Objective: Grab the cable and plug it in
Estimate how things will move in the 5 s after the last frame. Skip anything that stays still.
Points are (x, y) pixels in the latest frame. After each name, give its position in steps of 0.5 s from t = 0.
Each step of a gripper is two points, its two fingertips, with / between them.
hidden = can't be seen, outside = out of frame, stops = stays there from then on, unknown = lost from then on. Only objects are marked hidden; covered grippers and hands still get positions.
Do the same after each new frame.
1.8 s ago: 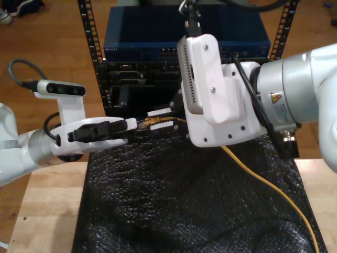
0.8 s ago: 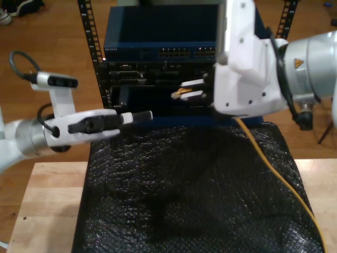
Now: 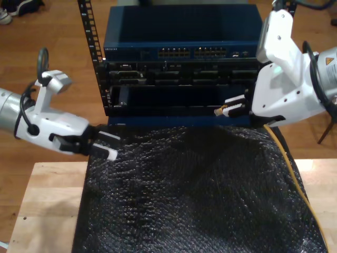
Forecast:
yellow ethernet cable: (287, 161) (287, 162) (287, 163) (287, 164) (288, 169) (288, 174) (288, 175) (288, 175) (288, 175) (287, 169) (292, 160)
right gripper: (225, 102)/(224, 111) (229, 113)/(228, 122) (233, 124)/(232, 133) (236, 134)/(235, 142) (237, 139)/(236, 148) (236, 146)/(235, 155) (236, 146)/(235, 155) (236, 147)/(235, 156) (236, 147)/(235, 155) (235, 136)/(233, 145) (235, 109)/(233, 118)

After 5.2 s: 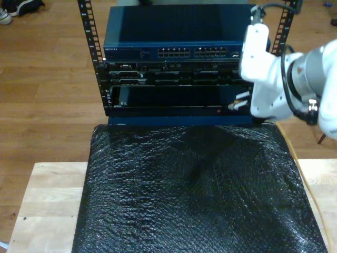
yellow ethernet cable: (295, 157) (295, 149) (294, 148) (292, 149) (287, 154) (284, 151) (281, 149) (283, 150) (285, 151) (285, 148) (285, 145)
right gripper: (236, 97)/(234, 106) (240, 84)/(239, 92) (240, 78)/(240, 85) (238, 74)/(238, 82) (229, 79)/(228, 86) (223, 74)/(222, 81) (218, 70)/(218, 77) (220, 67)/(220, 74) (224, 64)/(224, 71) (227, 59)/(226, 66) (230, 55)/(229, 61)

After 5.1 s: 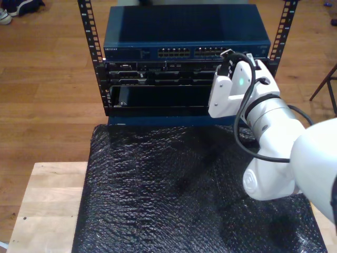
yellow ethernet cable: (285, 145) (286, 144) (285, 145) (283, 144) (281, 143) (280, 142) (278, 140) stops

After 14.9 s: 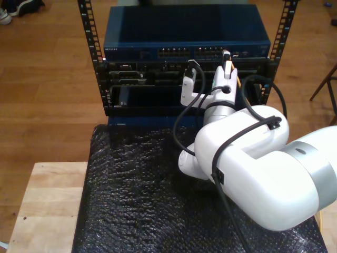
right gripper: (227, 52)/(226, 56) (227, 51)/(225, 56) (226, 51)/(225, 56) (226, 51)/(225, 55) (226, 50)/(225, 55) (226, 50)/(225, 55) (225, 49)/(224, 54) (225, 48)/(225, 54) (226, 48)/(225, 54) (232, 44)/(230, 55) (248, 37)/(242, 57)

